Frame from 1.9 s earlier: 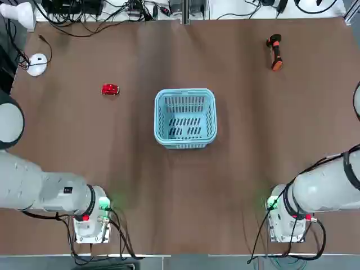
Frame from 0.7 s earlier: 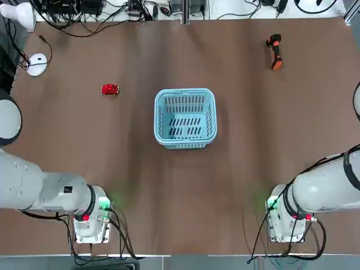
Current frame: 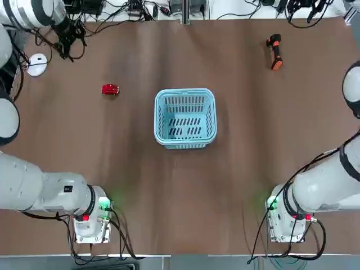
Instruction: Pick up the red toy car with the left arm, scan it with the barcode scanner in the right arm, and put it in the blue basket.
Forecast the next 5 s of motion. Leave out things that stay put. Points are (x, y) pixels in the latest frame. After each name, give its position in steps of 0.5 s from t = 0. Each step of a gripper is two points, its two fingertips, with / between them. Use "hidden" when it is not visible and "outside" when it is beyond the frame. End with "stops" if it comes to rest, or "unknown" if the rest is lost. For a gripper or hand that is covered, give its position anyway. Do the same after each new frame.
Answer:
red toy car: (110, 89) (110, 89) (110, 89) (110, 89) (110, 89) (110, 89) (111, 89) (111, 87) (118, 71) (129, 57) (144, 55)
black and orange barcode scanner: (275, 52) (275, 52) (275, 52) (275, 52) (275, 52) (275, 52) (275, 52) (275, 52) (275, 52) (273, 51) (265, 44)
left gripper: (73, 61)/(86, 46) (83, 82)/(91, 66) (92, 93)/(99, 77) (99, 94)/(105, 79) (102, 96)/(108, 81) (105, 97)/(110, 83) (107, 96)/(111, 85) (108, 92)/(112, 82) (115, 77)/(119, 67) (125, 63)/(128, 52) (141, 62)/(143, 51)
right gripper: (289, 22)/(308, 22) (278, 35)/(295, 38) (273, 43)/(291, 45) (272, 43)/(289, 45) (269, 46)/(285, 47) (268, 49)/(283, 50) (269, 51)/(281, 52) (272, 52)/(280, 52) (273, 52)/(279, 53) (271, 51)/(277, 52) (263, 44)/(270, 46)

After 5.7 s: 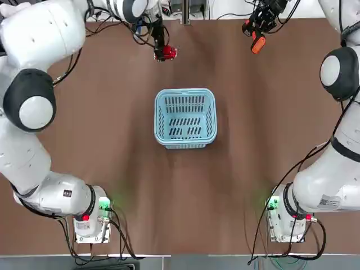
red toy car: (166, 53) (178, 54) (185, 55) (188, 57) (190, 57) (190, 57) (189, 57) (188, 65) (188, 92) (187, 119) (188, 126)
black and orange barcode scanner: (255, 35) (250, 37) (242, 40) (231, 45) (226, 49) (228, 52) (241, 47) (272, 30) (274, 35) (277, 40) (275, 48)
left gripper: (162, 61)/(164, 49) (175, 62)/(176, 50) (182, 62)/(182, 51) (185, 64)/(185, 52) (187, 64)/(187, 53) (187, 64)/(187, 53) (187, 64)/(187, 53) (185, 73)/(185, 61) (184, 99)/(185, 87) (183, 125)/(185, 114) (184, 132)/(187, 121)
right gripper: (252, 35)/(259, 37) (248, 36)/(255, 40) (240, 40)/(247, 43) (229, 44)/(237, 47) (224, 47)/(232, 51) (227, 51)/(235, 55) (239, 47)/(246, 51) (269, 30)/(277, 32) (272, 35)/(280, 37) (275, 41)/(282, 43) (273, 48)/(279, 49)

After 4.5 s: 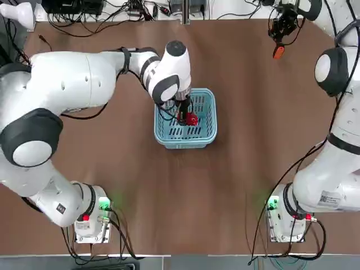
red toy car: (187, 119) (188, 126) (190, 125) (191, 126) (193, 127) (193, 129) stops
black and orange barcode scanner: (277, 40) (275, 48) (273, 52) (273, 53) (272, 55) stops
left gripper: (183, 125)/(185, 114) (184, 132)/(187, 121) (185, 130)/(189, 120) (187, 131)/(191, 121) (188, 132)/(193, 122) (188, 133)/(194, 123) (187, 134)/(195, 122) (185, 125)/(192, 114) (171, 99)/(175, 89) (141, 67)/(145, 57) (108, 35)/(111, 25)
right gripper: (275, 41)/(282, 43) (273, 48)/(279, 49) (271, 52)/(278, 53) (269, 53)/(278, 54) (268, 54)/(277, 55) (267, 49)/(279, 50) (269, 34)/(284, 35) (281, 15)/(299, 16) outside outside outside

